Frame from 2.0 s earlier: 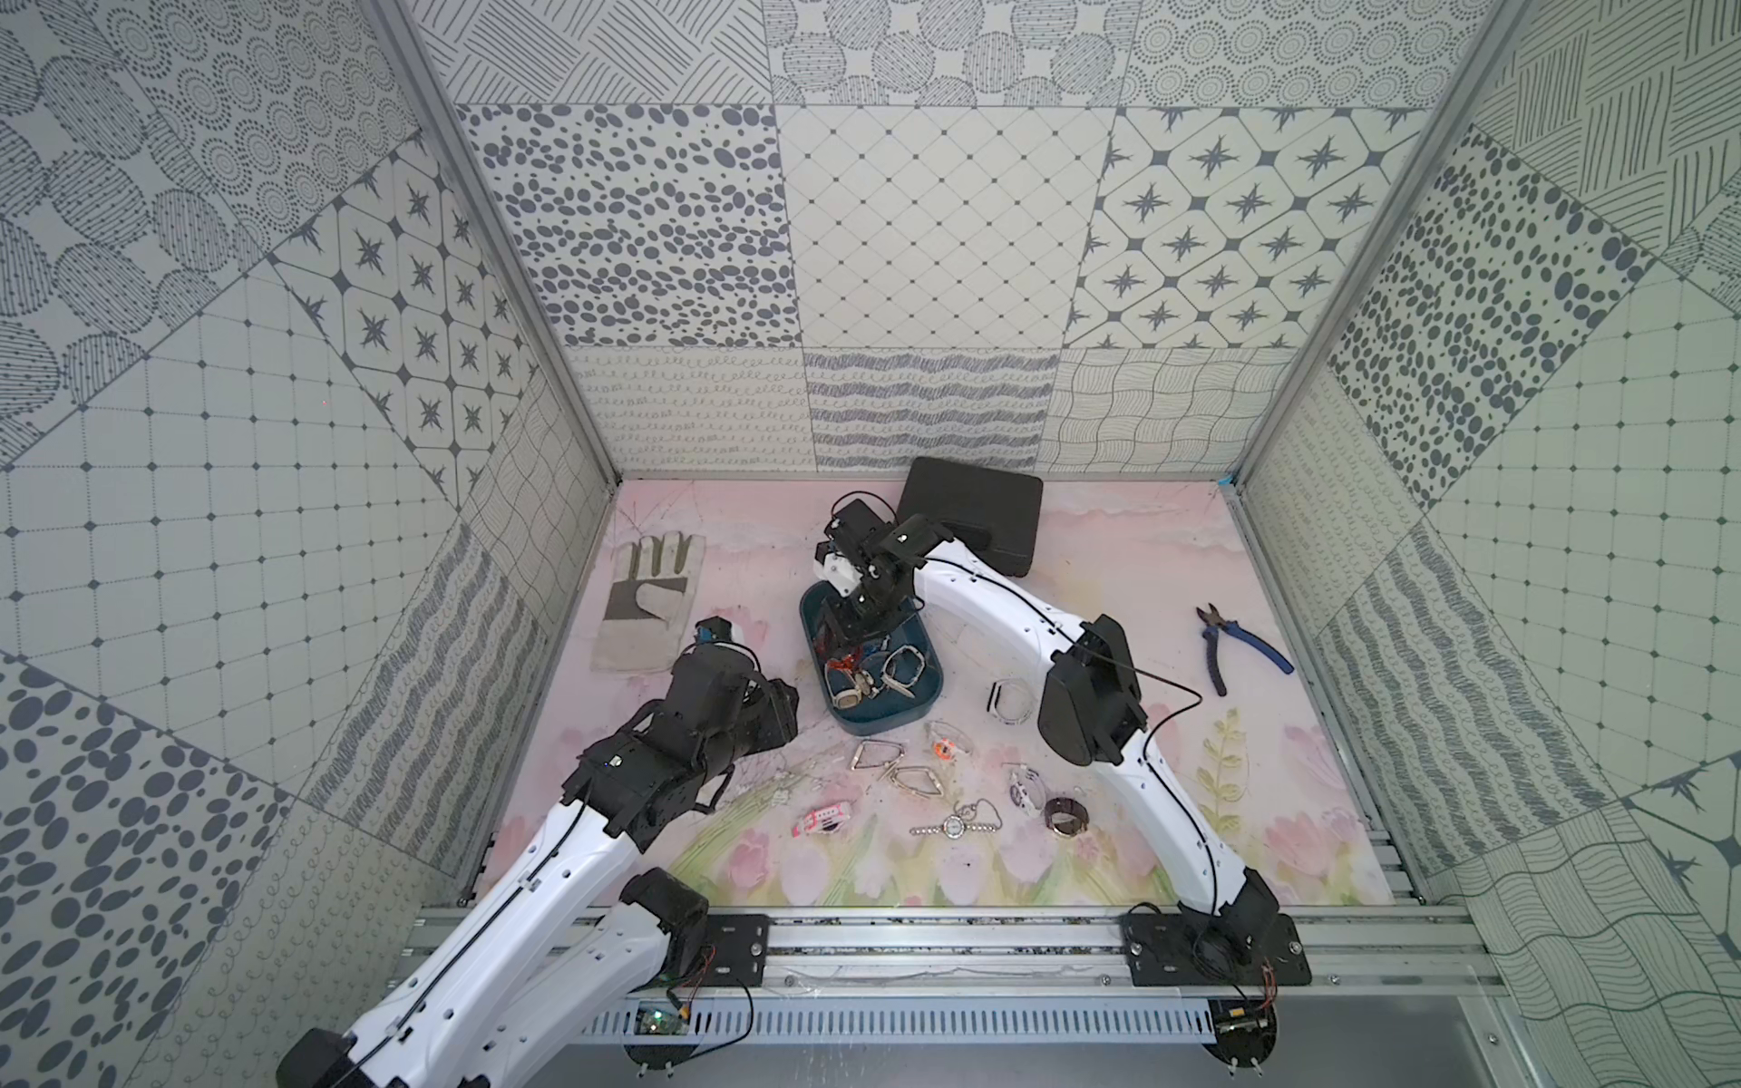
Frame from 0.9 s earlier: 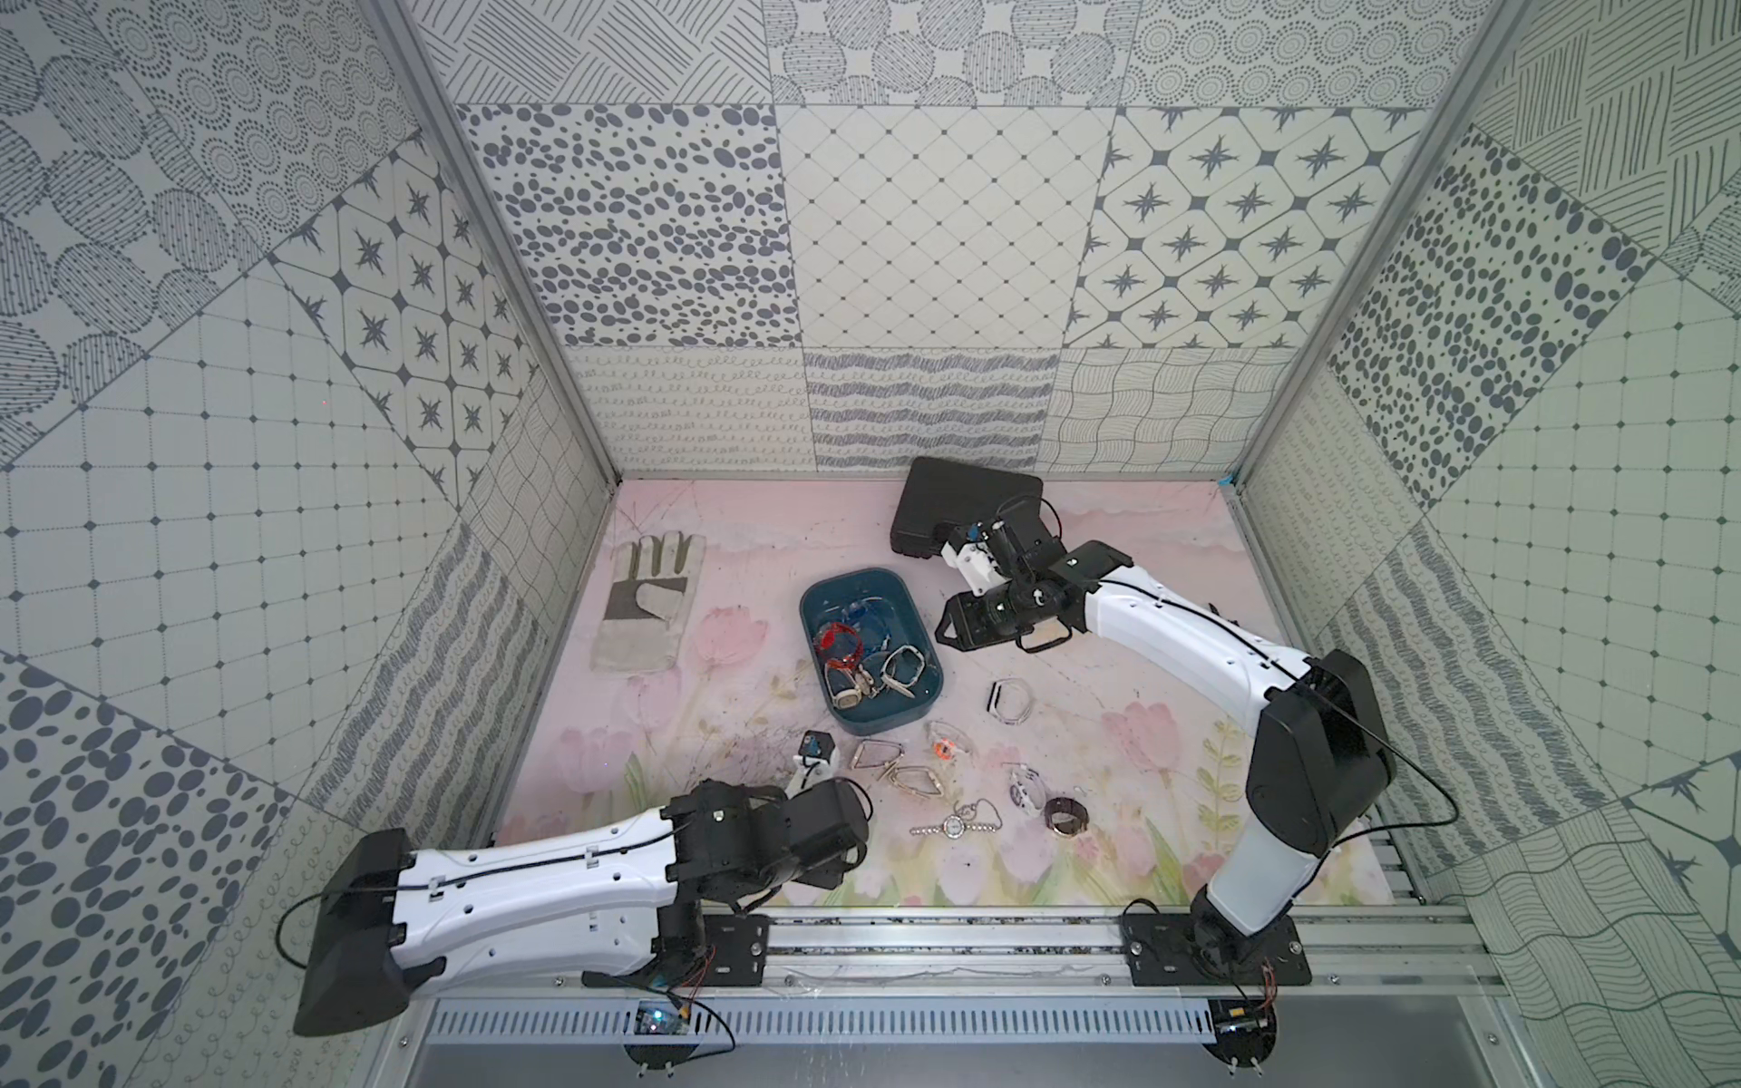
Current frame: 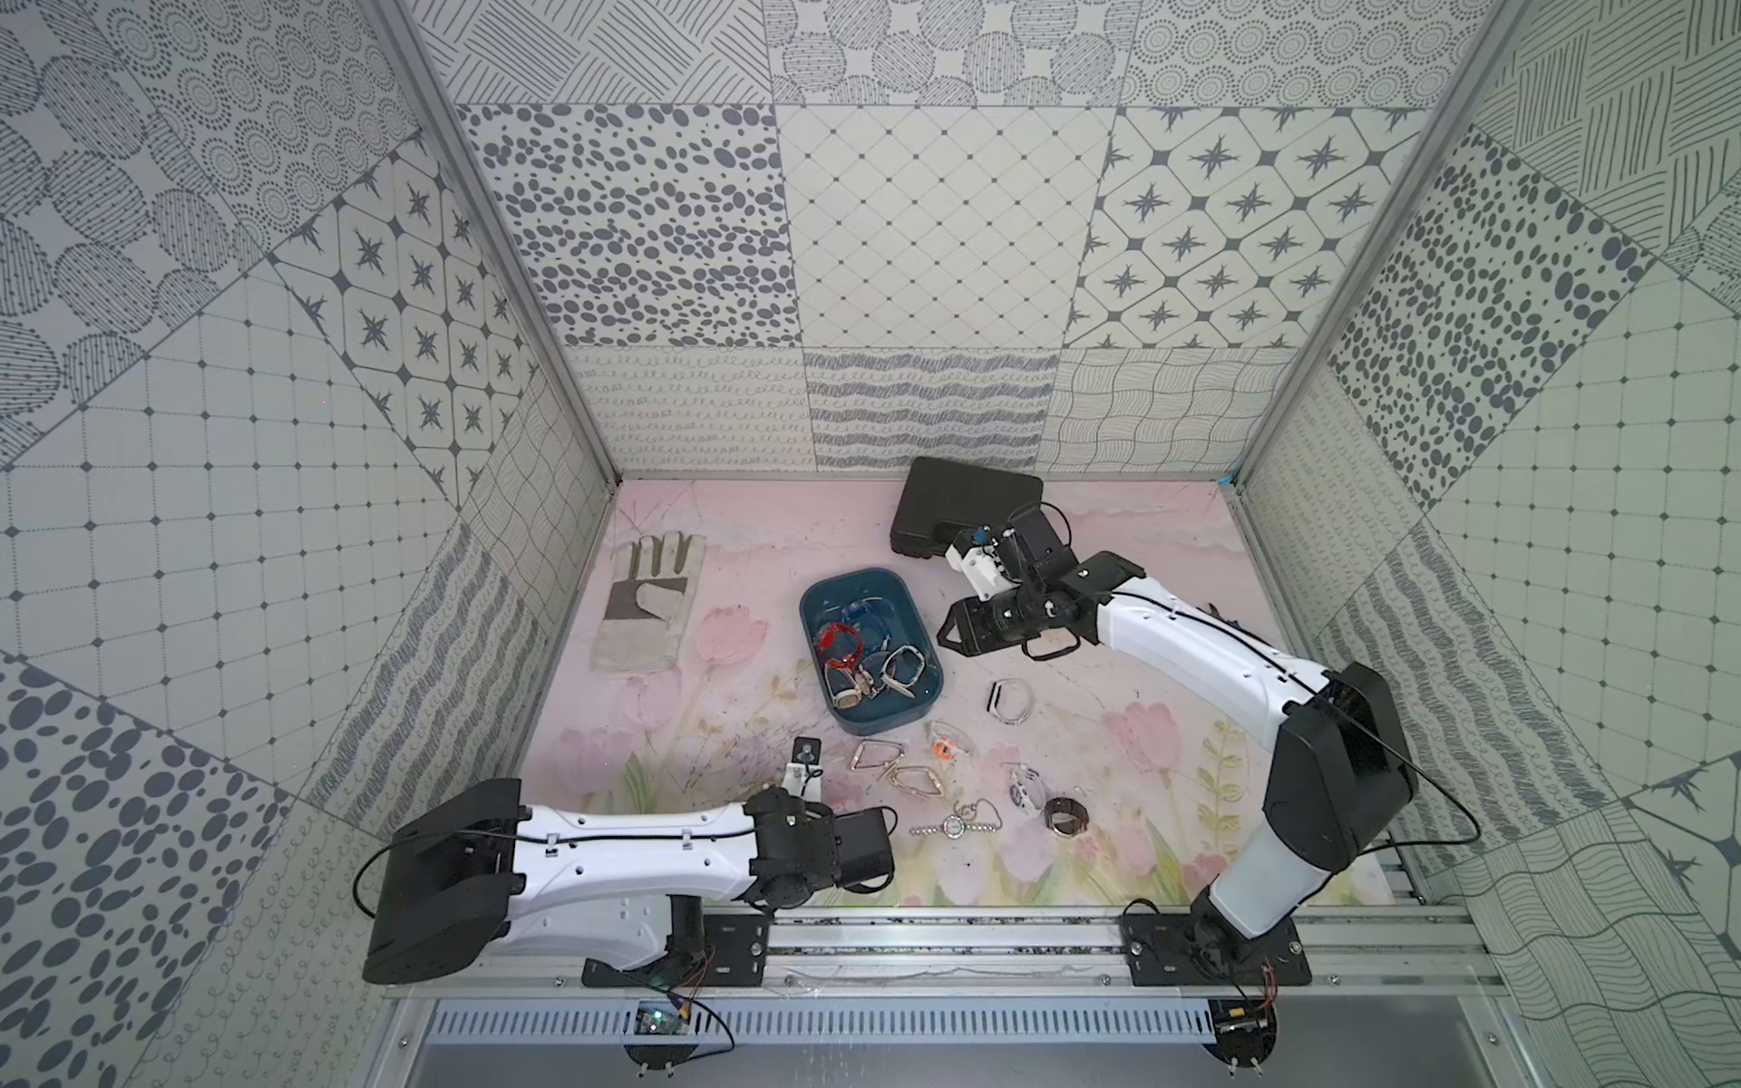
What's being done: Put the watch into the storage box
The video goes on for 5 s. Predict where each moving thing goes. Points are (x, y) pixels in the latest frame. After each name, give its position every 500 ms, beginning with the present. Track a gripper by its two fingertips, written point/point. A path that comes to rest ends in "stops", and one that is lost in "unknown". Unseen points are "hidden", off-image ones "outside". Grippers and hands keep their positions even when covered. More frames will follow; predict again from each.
robot's left gripper: (779, 828)/(811, 832) (798, 815)/(830, 819) (817, 814)/(854, 821) (809, 803)/(845, 809) (817, 784)/(853, 790) (827, 773)/(846, 776) (827, 769)/(833, 770) (834, 775)/(839, 775) (835, 752)/(840, 752) (874, 683)/(878, 683) (897, 678)/(901, 680)
robot's right gripper: (939, 640)/(960, 635) (939, 639)/(959, 634) (941, 644)/(962, 639) (943, 650)/(963, 645) (943, 650)/(963, 645) (941, 653)/(961, 648) (942, 658)/(962, 653) (944, 662)/(963, 658) (954, 664)/(974, 660) (970, 663)/(989, 660) (973, 662)/(992, 660)

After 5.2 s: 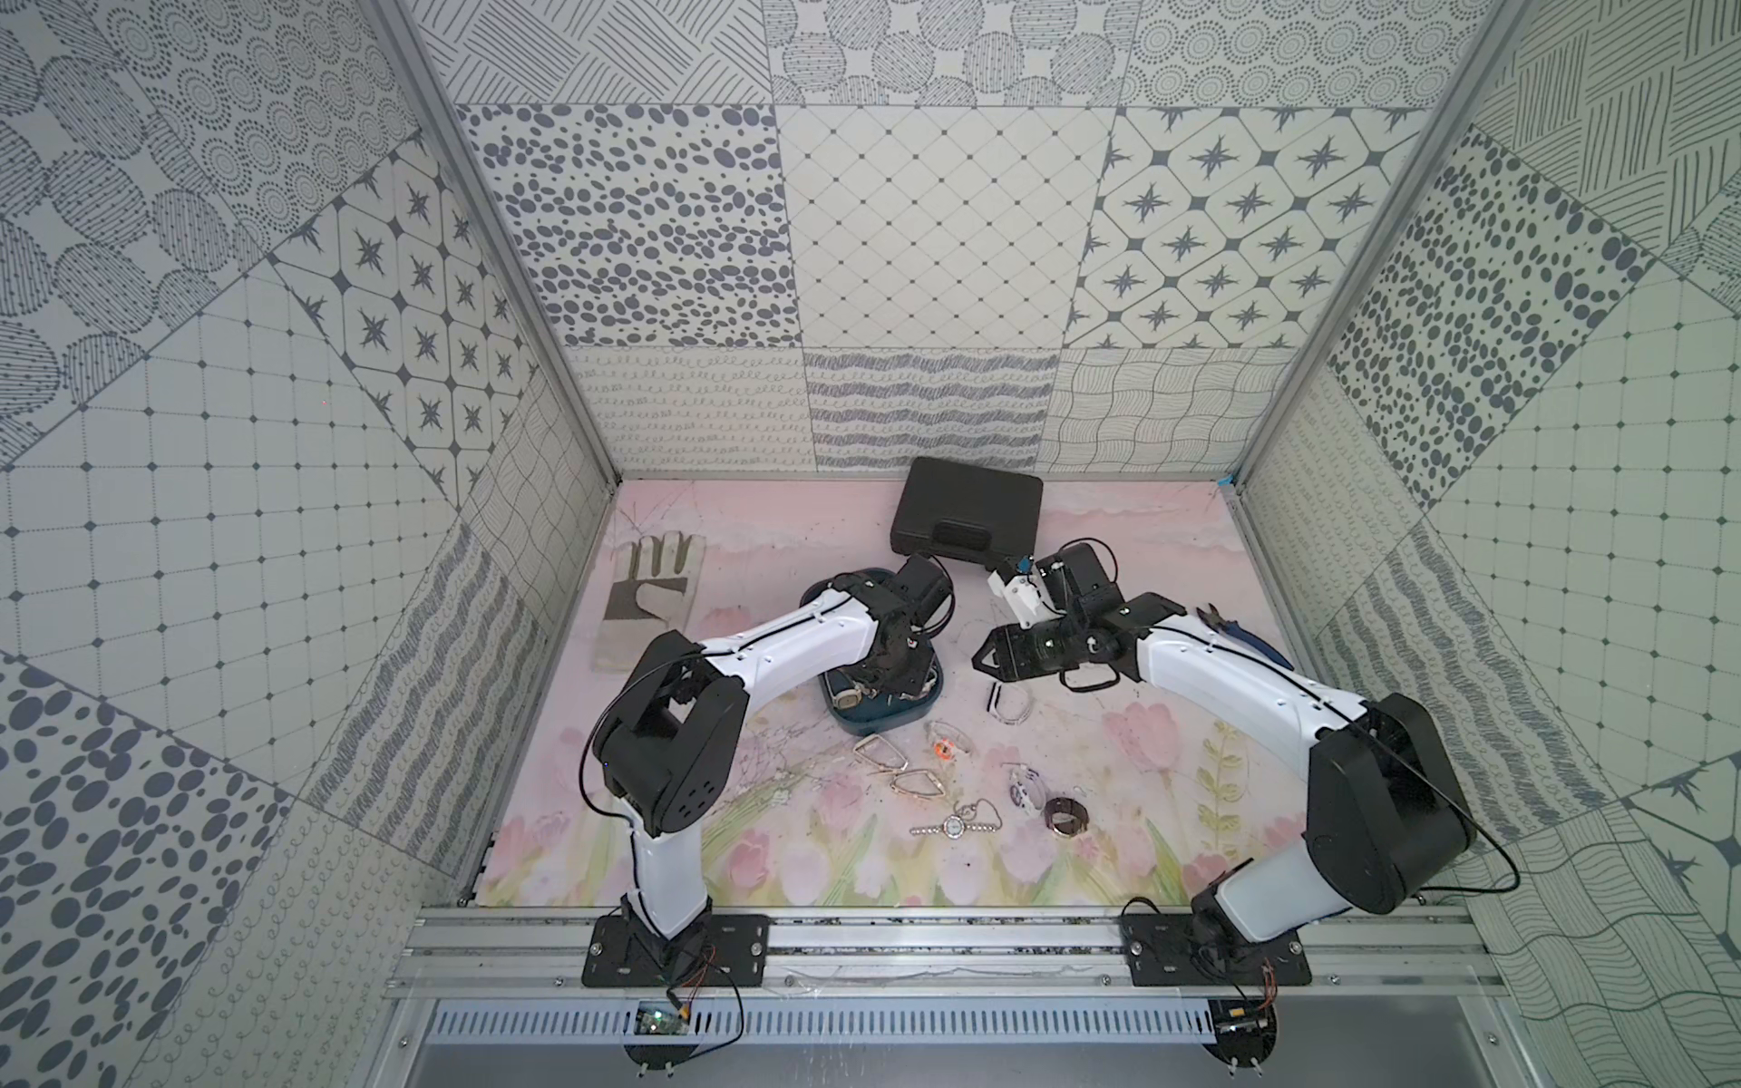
robot's left gripper: (897, 683)/(901, 684) (896, 688)/(900, 689) (887, 678)/(911, 689) (880, 646)/(908, 656) (857, 684)/(887, 692) (844, 722)/(873, 728) (838, 730)/(867, 734) (835, 727)/(864, 730) (827, 727)/(857, 730) (813, 722)/(843, 724) (797, 724)/(827, 724)
robot's right gripper: (975, 663)/(994, 660) (975, 663)/(995, 661) (976, 662)/(996, 659) (992, 670)/(1013, 667) (987, 717)/(1008, 709) (990, 720)/(1011, 709) (991, 720)/(1010, 708) (997, 719)/(1004, 714) (1001, 711)/(1002, 710) (933, 650)/(933, 650) (875, 675)/(876, 674)

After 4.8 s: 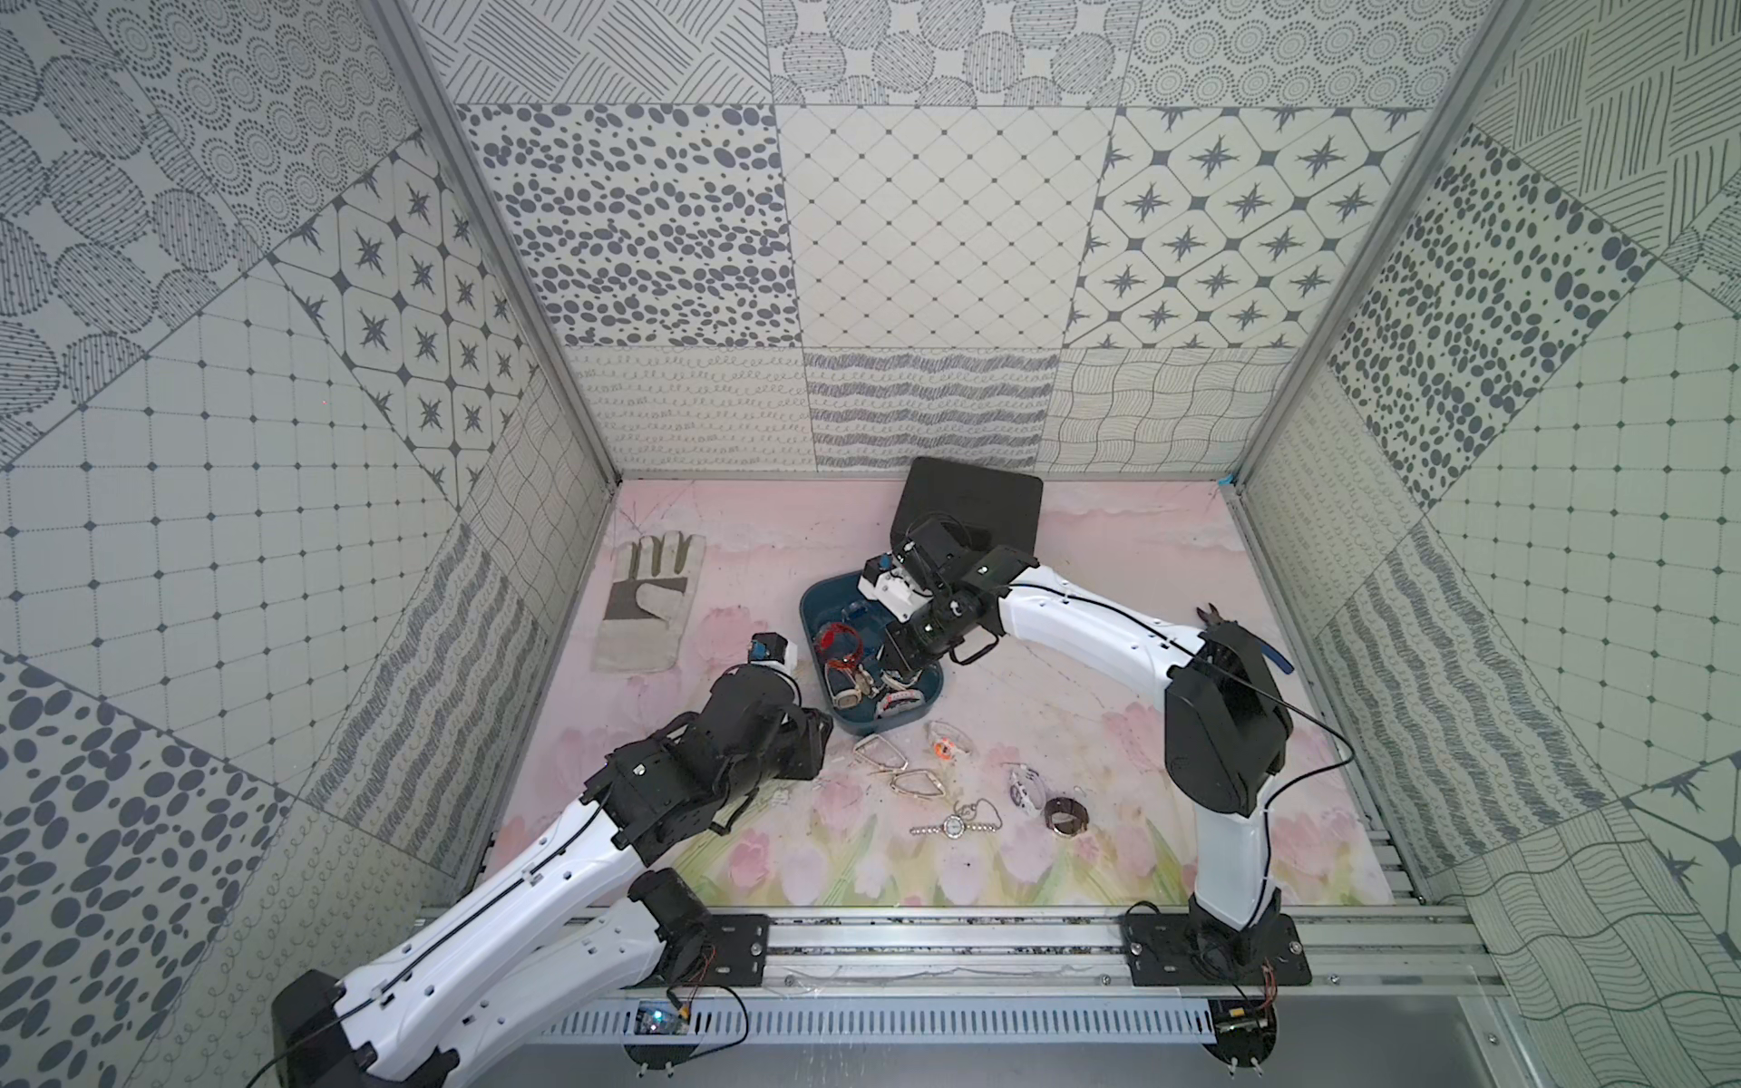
robot's left gripper: (800, 722)/(830, 722) (797, 724)/(827, 725) (797, 731)/(828, 731) (813, 761)/(846, 762) (828, 793)/(855, 788) (842, 768)/(865, 758) (856, 751)/(876, 740) (870, 748)/(888, 739) (873, 766)/(898, 754) (885, 772)/(911, 763) (890, 785)/(914, 779)
robot's right gripper: (883, 666)/(884, 666) (884, 683)/(885, 683) (885, 686)/(900, 678) (888, 654)/(907, 645) (944, 656)/(964, 648) (955, 672)/(974, 665) stops

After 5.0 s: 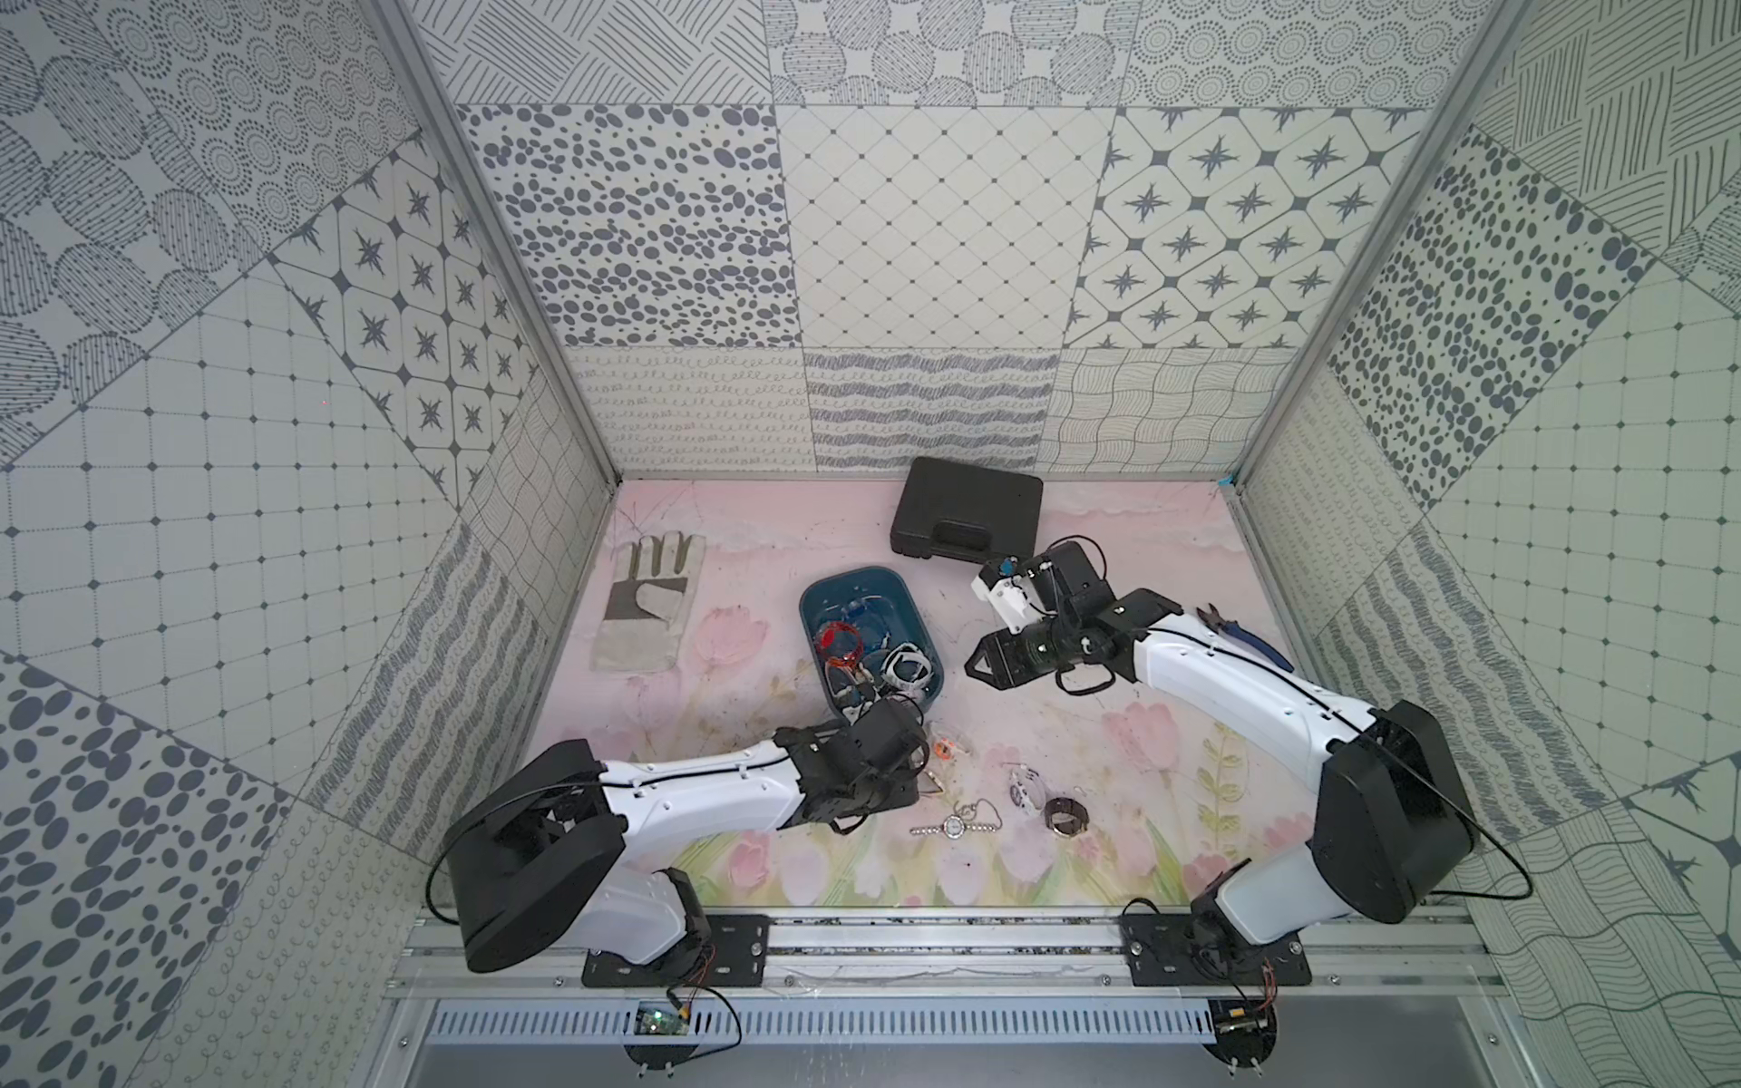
robot's left gripper: (890, 785)/(913, 780) (892, 788)/(911, 784) (900, 789)/(903, 788) (875, 725)/(879, 725) (856, 662)/(859, 662) (851, 683)/(855, 683) (841, 685)/(865, 686) (847, 659)/(878, 661) (828, 690)/(858, 690) (812, 718)/(841, 717) (803, 729)/(832, 727)
robot's right gripper: (968, 670)/(987, 663) (968, 671)/(987, 664) (969, 670)/(988, 663) (979, 658)/(999, 652) (981, 663)/(1001, 657) (981, 663)/(1001, 657) (979, 664)/(999, 658) (965, 700)/(984, 692) (923, 758)/(941, 742) (905, 752)/(923, 735) (897, 748)/(913, 732)

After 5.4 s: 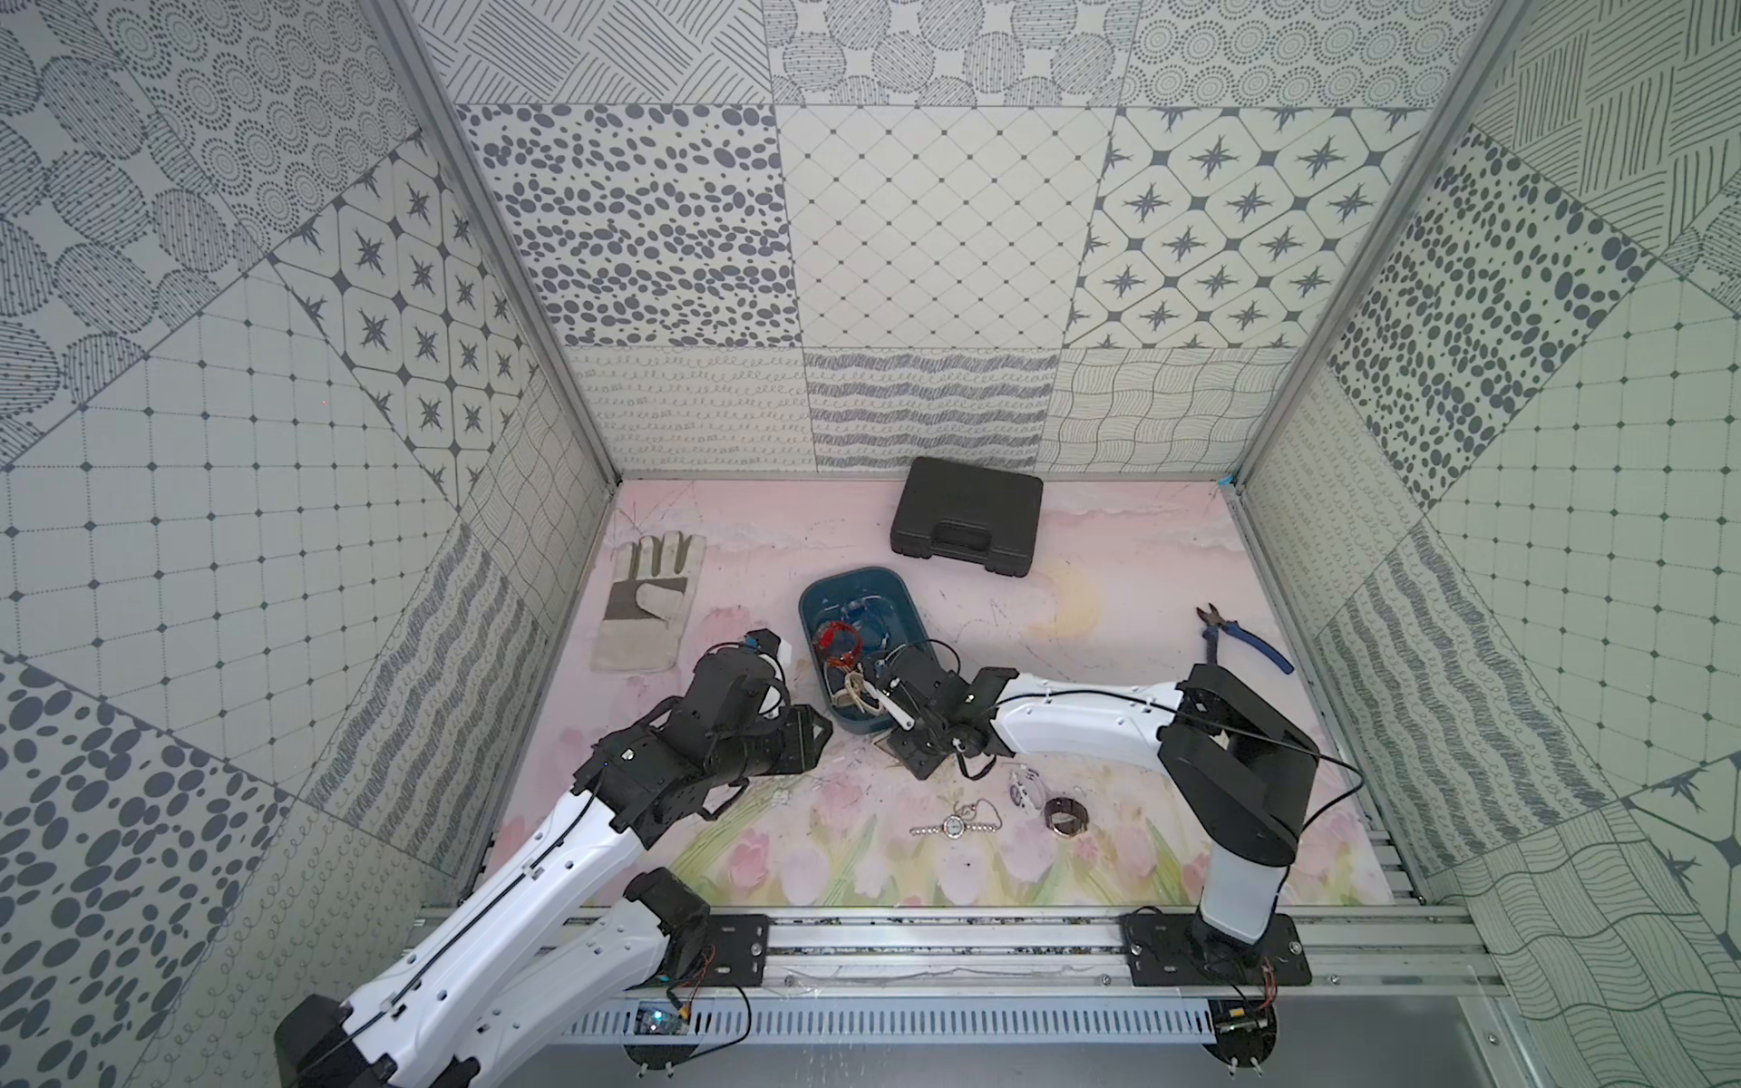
beige strap watch: (900, 748) (900, 748) (900, 718) (879, 634) stops
robot's left gripper: (801, 731)/(830, 728) (793, 730)/(822, 727) (769, 734)/(802, 728) (765, 734)/(798, 728) (765, 734)/(799, 728) (765, 734)/(798, 728) (765, 734)/(799, 728) (767, 736)/(800, 730) (821, 754)/(855, 755) (923, 790)/(957, 799) (934, 814)/(967, 826)
robot's right gripper: (903, 746)/(914, 735) (912, 746)/(913, 745) (919, 721)/(920, 720) (888, 631)/(888, 631) (896, 622)/(897, 621) (897, 623)/(897, 623) (889, 627)/(901, 620) (890, 618)/(908, 608) (928, 606)/(949, 597) (1002, 666)/(1023, 659) (1015, 685)/(1036, 678)

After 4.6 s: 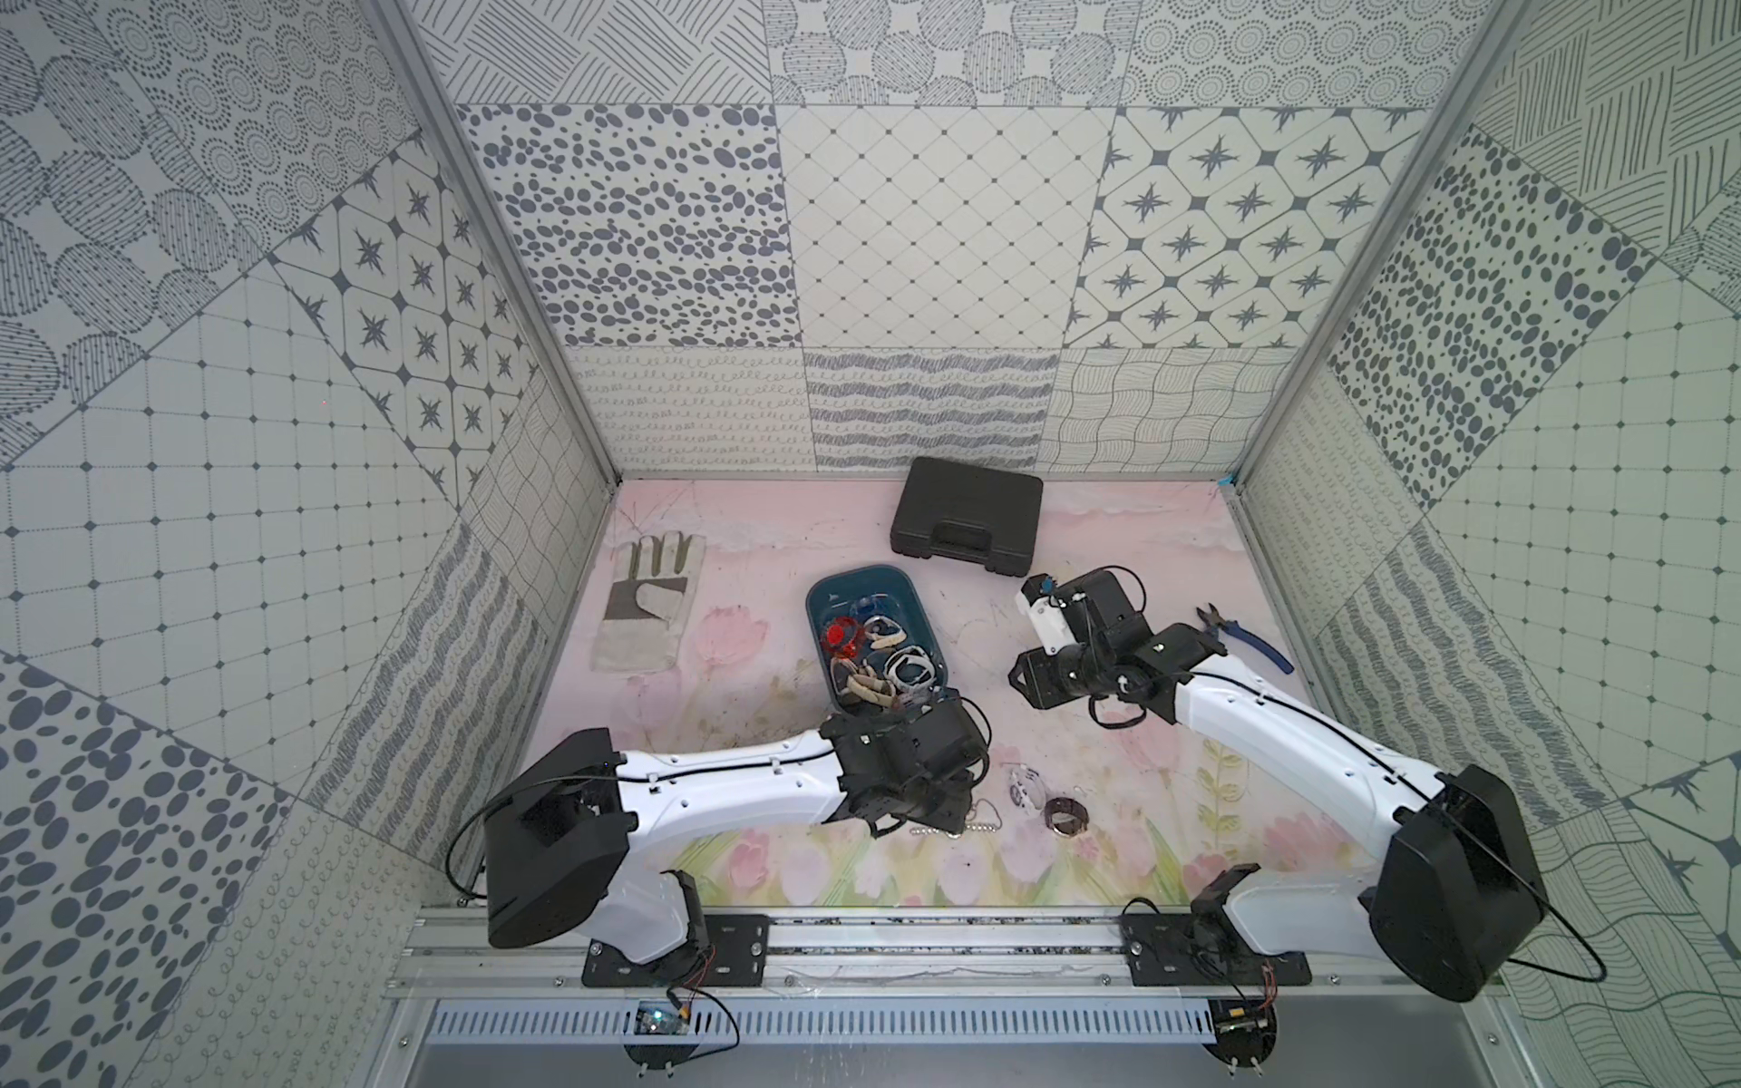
robot's left gripper: (935, 796)/(969, 806) (924, 817)/(958, 831) (898, 818)/(933, 837) (900, 824)/(933, 848) (915, 821)/(934, 836) (930, 828)/(932, 830) (934, 807)/(937, 809) (920, 719)/(923, 721) (895, 665)/(898, 666) (876, 646)/(879, 646) (872, 652)/(874, 653)

